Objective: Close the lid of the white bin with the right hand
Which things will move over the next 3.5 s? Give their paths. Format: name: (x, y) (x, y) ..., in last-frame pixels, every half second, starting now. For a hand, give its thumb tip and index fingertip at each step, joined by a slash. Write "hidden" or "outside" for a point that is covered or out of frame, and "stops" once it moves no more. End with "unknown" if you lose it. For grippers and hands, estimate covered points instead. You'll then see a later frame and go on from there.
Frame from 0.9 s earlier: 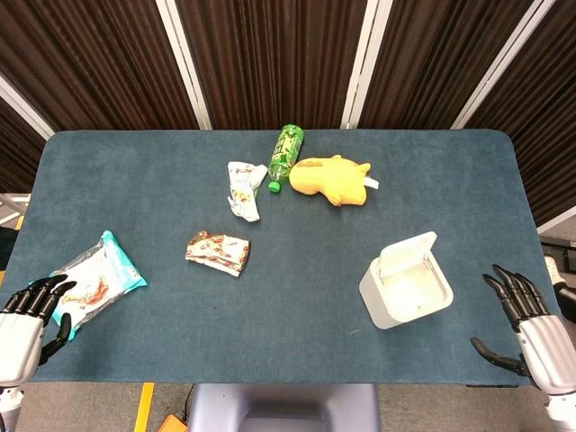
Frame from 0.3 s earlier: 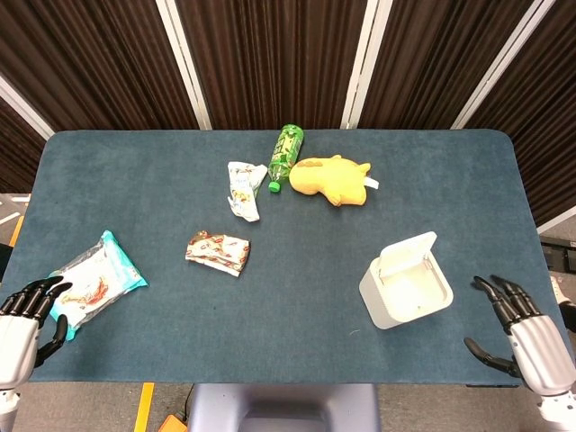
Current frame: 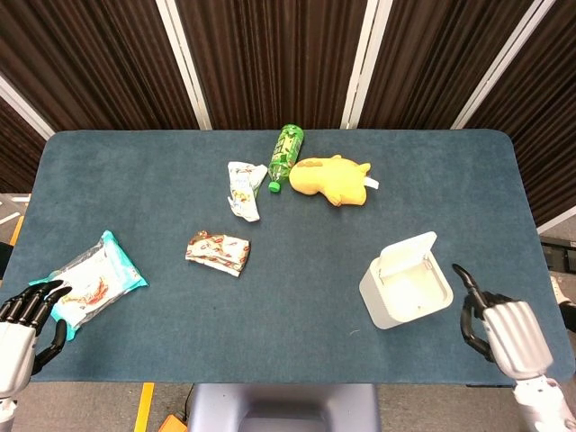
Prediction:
left robot hand: (62, 320)/(72, 288) (54, 320)/(64, 287) (53, 320)/(62, 287) (51, 319)/(61, 286) (51, 319)/(60, 286) (50, 319)/(59, 286) (51, 319)/(61, 286) (59, 318)/(68, 286)
right robot hand: (469, 297)/(454, 266) (424, 271)/(408, 233) (417, 288)/(400, 246) (437, 322)/(415, 283) (448, 336)/(427, 295) (445, 336)/(424, 297) (439, 325)/(420, 294) (468, 323)/(467, 275)

